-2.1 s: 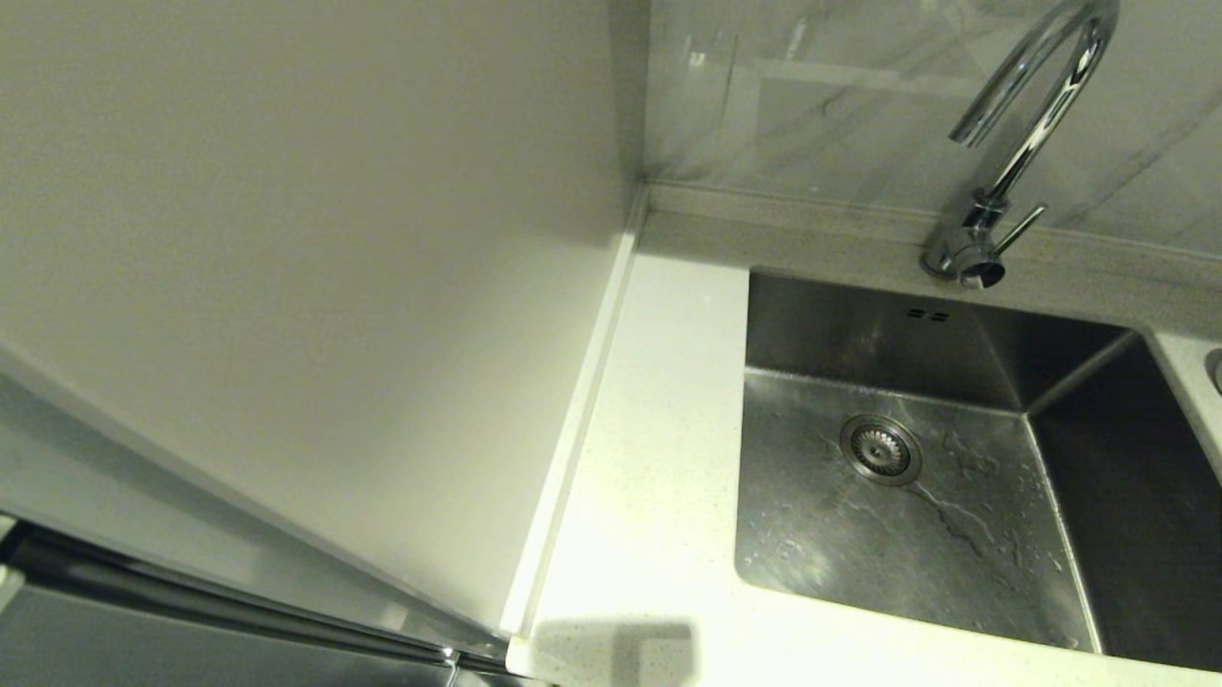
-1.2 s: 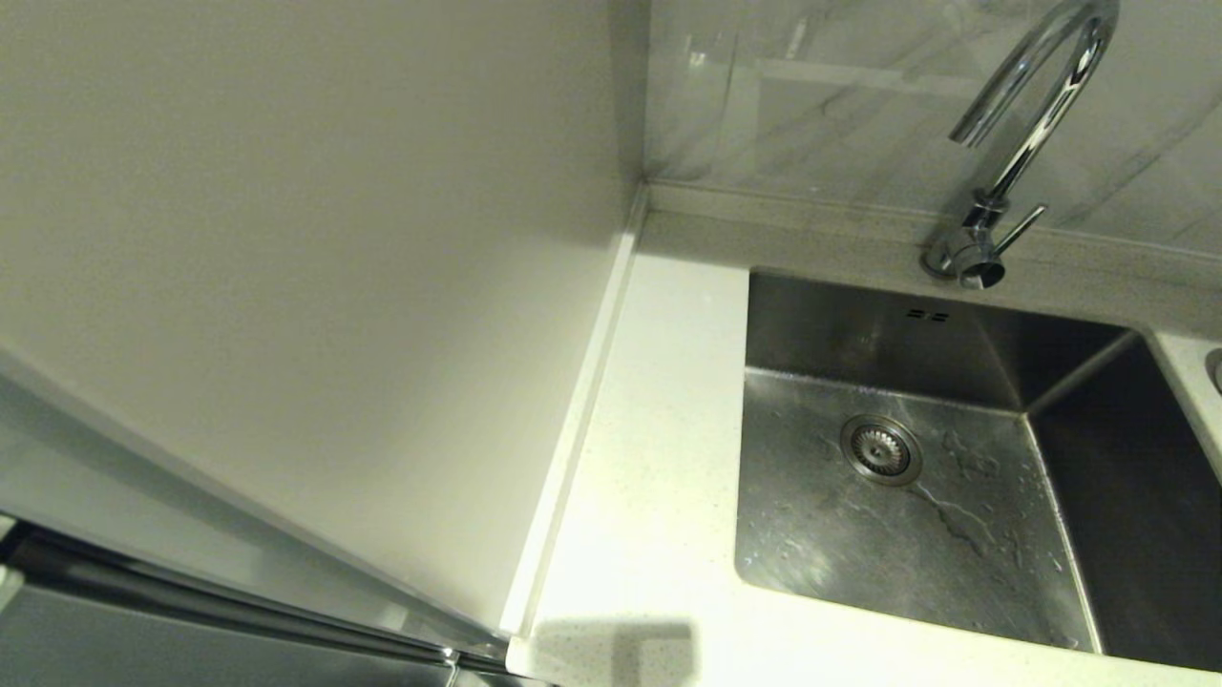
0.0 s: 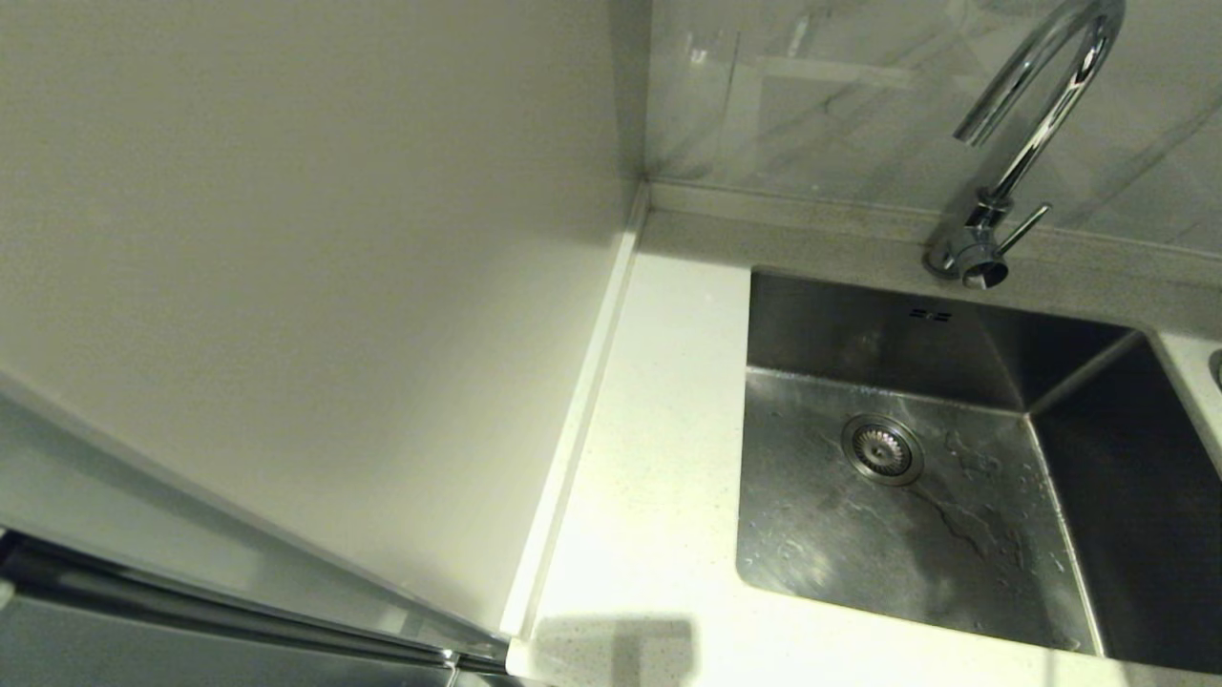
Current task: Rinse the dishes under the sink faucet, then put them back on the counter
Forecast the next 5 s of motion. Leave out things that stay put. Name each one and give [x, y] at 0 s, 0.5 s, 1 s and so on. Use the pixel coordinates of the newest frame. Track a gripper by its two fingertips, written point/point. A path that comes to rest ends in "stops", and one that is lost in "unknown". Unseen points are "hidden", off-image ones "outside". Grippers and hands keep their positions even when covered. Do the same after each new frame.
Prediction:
robot's right gripper: outside outside outside outside outside outside outside outside outside [1215, 364]/outside [1206, 385]/outside

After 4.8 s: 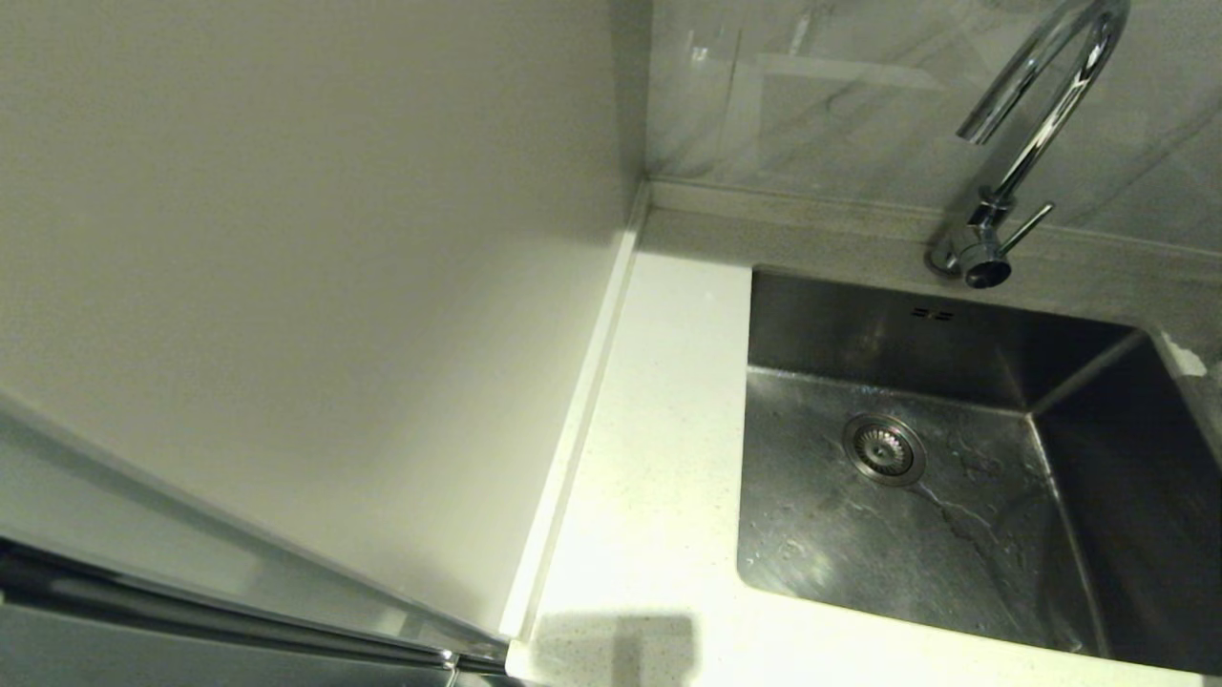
light blue bowl: hidden hidden hidden hidden [1218, 361] [1198, 401] [1138, 439] [1044, 439] [974, 436] [967, 426] [954, 426]
robot's right gripper: [1209, 380]/outside [1216, 391]/outside outside [1212, 373]/[1215, 373] [1208, 367]/[1210, 368] [1187, 408]/[1189, 408] [1106, 463]/[1107, 462] [1003, 481]/[1004, 479] [944, 456]/[945, 454] [943, 452]/[944, 451] [925, 443]/[931, 436]

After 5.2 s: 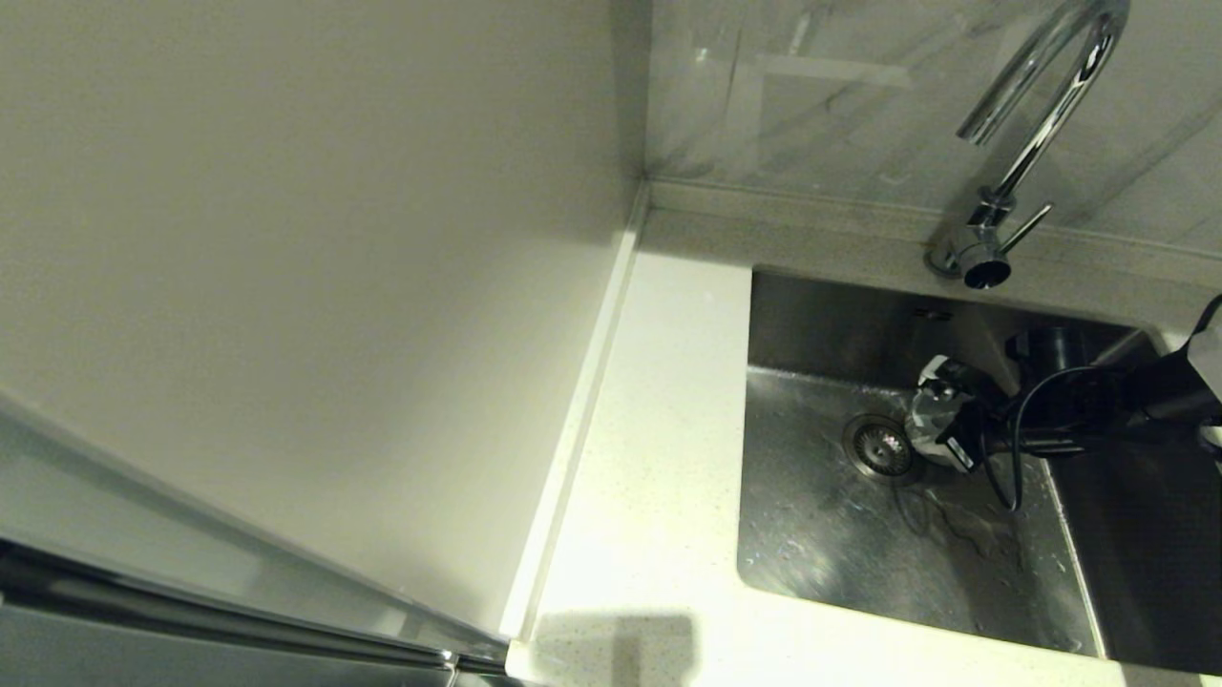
robot's right gripper: [916, 445]/[933, 427] [928, 448]/[961, 419] [1011, 409]/[1068, 390] [1208, 426]/outside outside outside outside outside outside outside [1198, 589]/[1199, 587]

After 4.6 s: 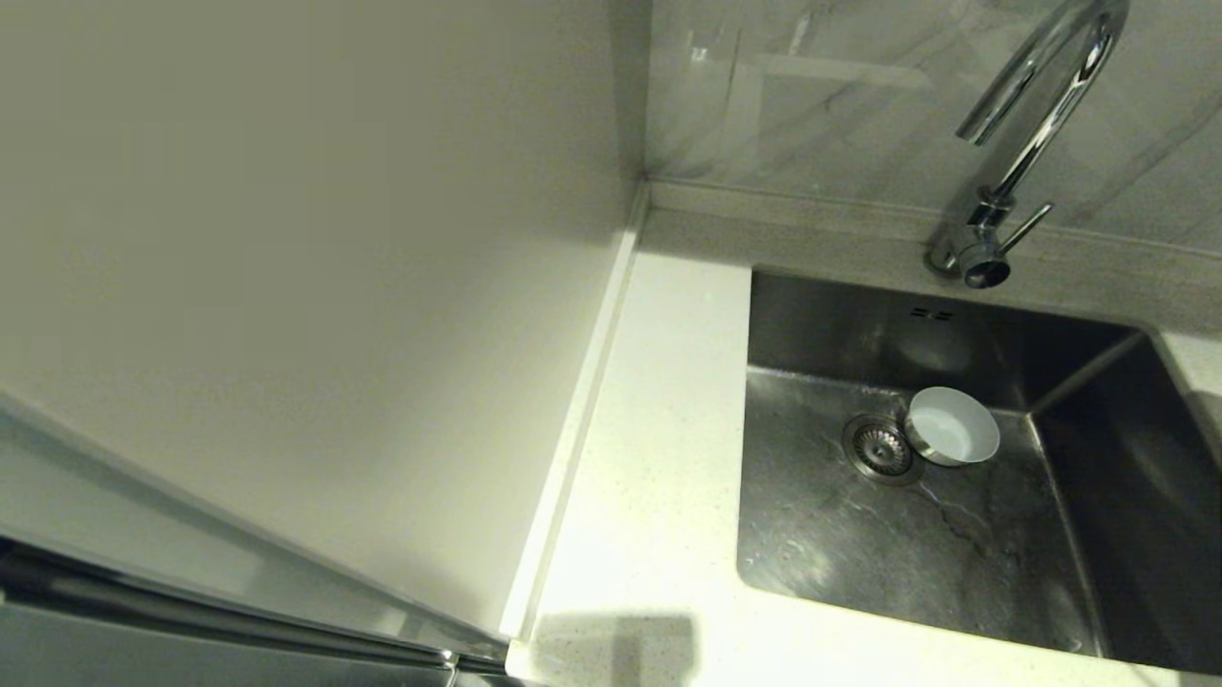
pink bowl: hidden hidden hidden [1042, 475] [1046, 481] [1051, 488] [1051, 494] [1041, 502] [1026, 506] [1017, 506] [1016, 506]
robot's right gripper: outside [1180, 603]/[1181, 602] [1049, 577]/[1051, 574] [1001, 497]/[1003, 495] [1001, 490]/[1003, 488] [1011, 506]/[1013, 504] [1008, 523]/[1010, 522] [1000, 533]/[1002, 531] [990, 534]/[999, 525] [977, 534]/[1010, 506] [1008, 474]/[1062, 442]

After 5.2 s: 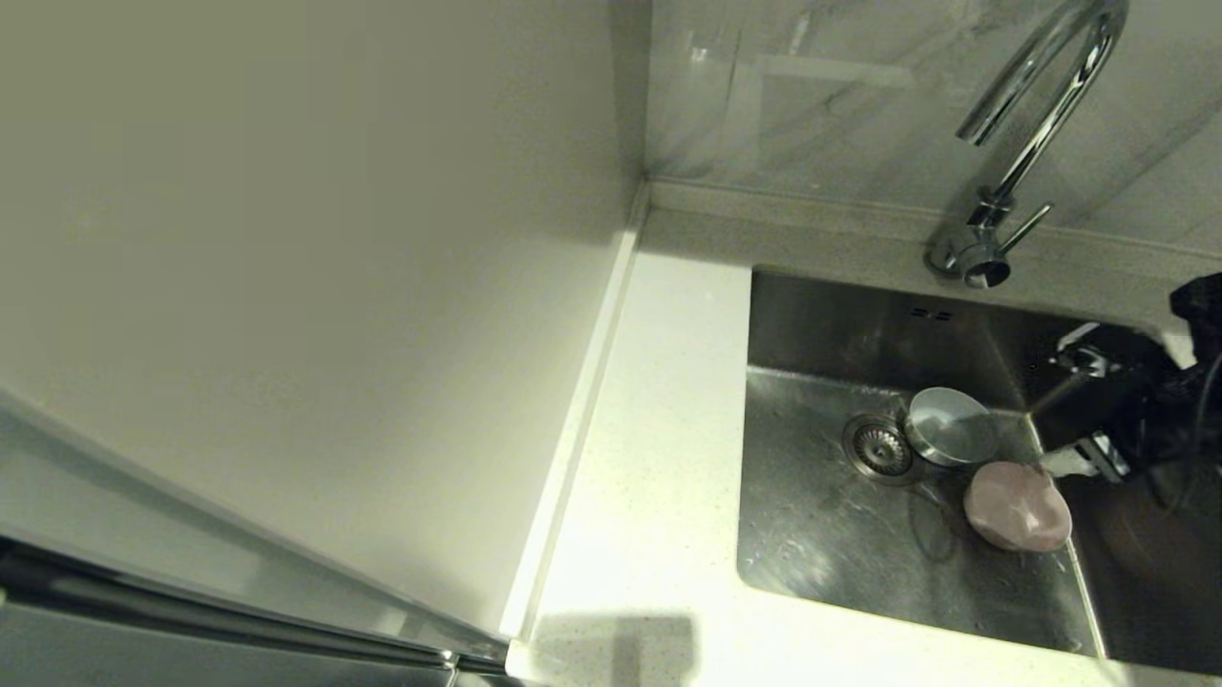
robot's right gripper: [1045, 465]/[1105, 431] outside outside outside outside outside outside outside outside outside outside

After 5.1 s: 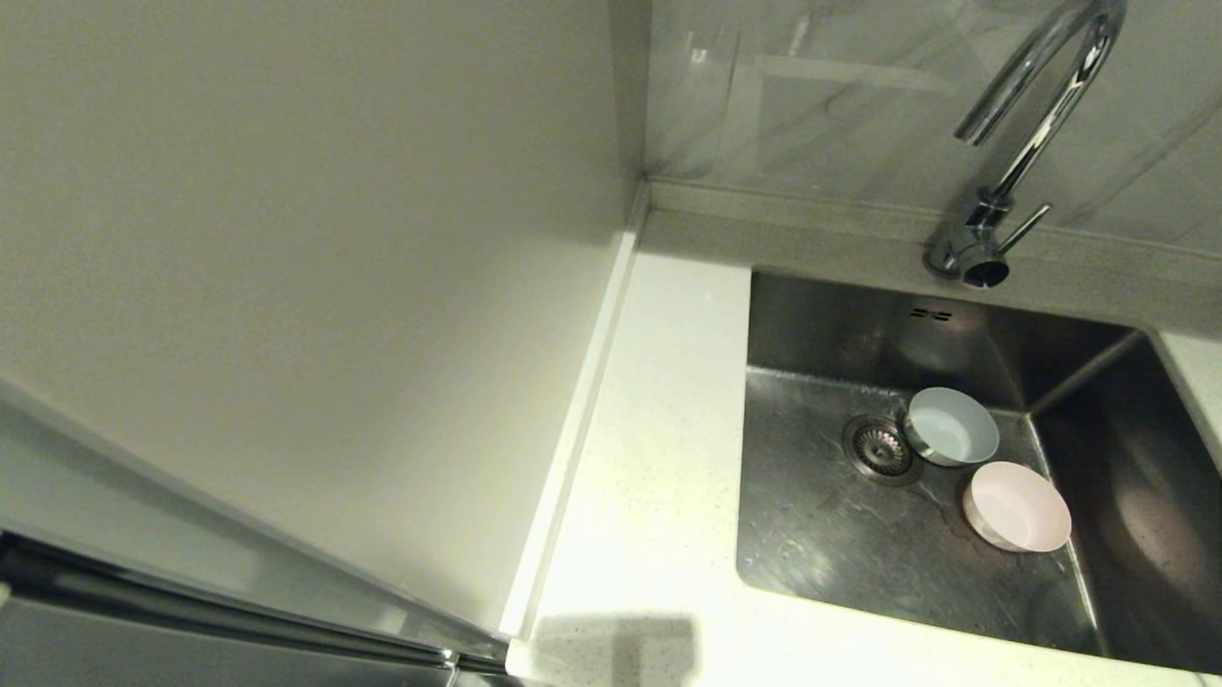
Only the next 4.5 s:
robot's right gripper: outside outside outside outside outside outside outside outside outside [1159, 585]/[1160, 584]

